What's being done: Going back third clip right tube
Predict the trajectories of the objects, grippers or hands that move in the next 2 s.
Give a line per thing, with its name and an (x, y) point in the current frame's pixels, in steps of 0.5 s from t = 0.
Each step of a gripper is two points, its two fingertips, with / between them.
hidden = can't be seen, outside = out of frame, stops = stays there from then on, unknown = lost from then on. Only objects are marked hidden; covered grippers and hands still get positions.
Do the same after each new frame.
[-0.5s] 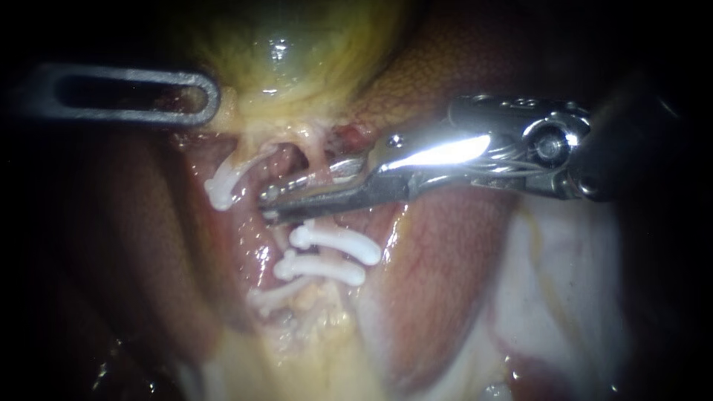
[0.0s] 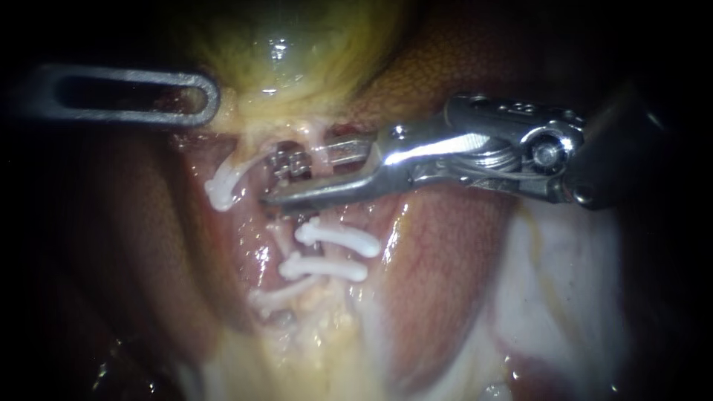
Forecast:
left gripper: (218, 98)/(212, 105) (217, 98)/(211, 105) (217, 99)/(211, 106) (226, 105)/(218, 110) (231, 108)/(223, 113)
right gripper: (265, 203)/(271, 163) (292, 232)/(295, 180) (363, 264)/(360, 187) (403, 274)/(399, 192) (427, 280)/(422, 195)

